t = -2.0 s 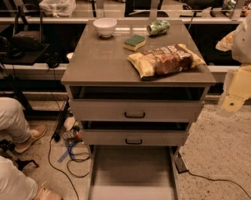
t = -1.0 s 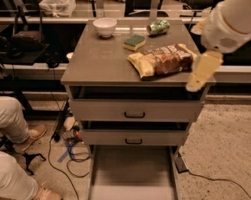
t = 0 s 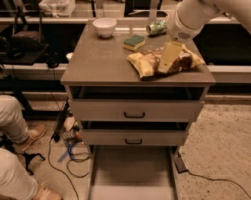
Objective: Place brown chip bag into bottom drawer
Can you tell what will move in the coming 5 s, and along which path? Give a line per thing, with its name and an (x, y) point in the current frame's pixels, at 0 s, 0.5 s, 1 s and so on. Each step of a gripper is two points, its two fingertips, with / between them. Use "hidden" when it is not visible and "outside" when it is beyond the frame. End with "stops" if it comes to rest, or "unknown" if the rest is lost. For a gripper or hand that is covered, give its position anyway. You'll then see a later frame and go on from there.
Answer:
brown chip bag: (166, 61) (166, 61) (166, 61) (166, 61) (166, 61) (163, 57) (164, 54) (177, 49) (182, 50) (181, 61) (176, 87)
robot gripper: (162, 72)/(165, 20) (170, 72)/(174, 24) (178, 73)/(183, 29) (180, 72)/(185, 36) (178, 70)/(182, 48) (179, 62)/(181, 52) (180, 54)/(182, 48) (188, 46)/(190, 39) (192, 47)/(194, 41) (191, 59)/(193, 52) (185, 82)/(187, 75)

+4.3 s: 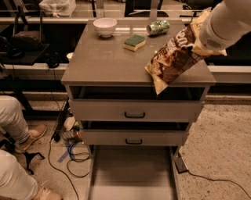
brown chip bag: (183, 52) (178, 78) (173, 104) (171, 119) (171, 124) (167, 137) (164, 155) (159, 169) (142, 176) (127, 181) (127, 181)
robot gripper: (193, 51)/(195, 44) (187, 74)/(189, 68) (181, 98)/(183, 91) (178, 113)/(179, 107) (175, 120)/(177, 114) (171, 133)/(172, 127) (168, 149)/(169, 143) (163, 162)/(165, 156) (147, 169)/(149, 164) (134, 176)/(135, 172) (133, 177)/(135, 172)

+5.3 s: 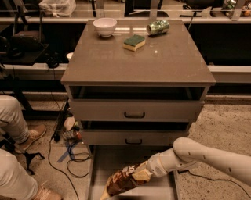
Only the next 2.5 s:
brown chip bag: (126, 180) (121, 176) (117, 172) (120, 174) (123, 177) (123, 177)
robot gripper: (132, 175)/(134, 171) (128, 174)/(129, 170) (124, 172)/(124, 168) (125, 174)/(126, 170) (125, 180)/(132, 168) (135, 183)/(147, 164)

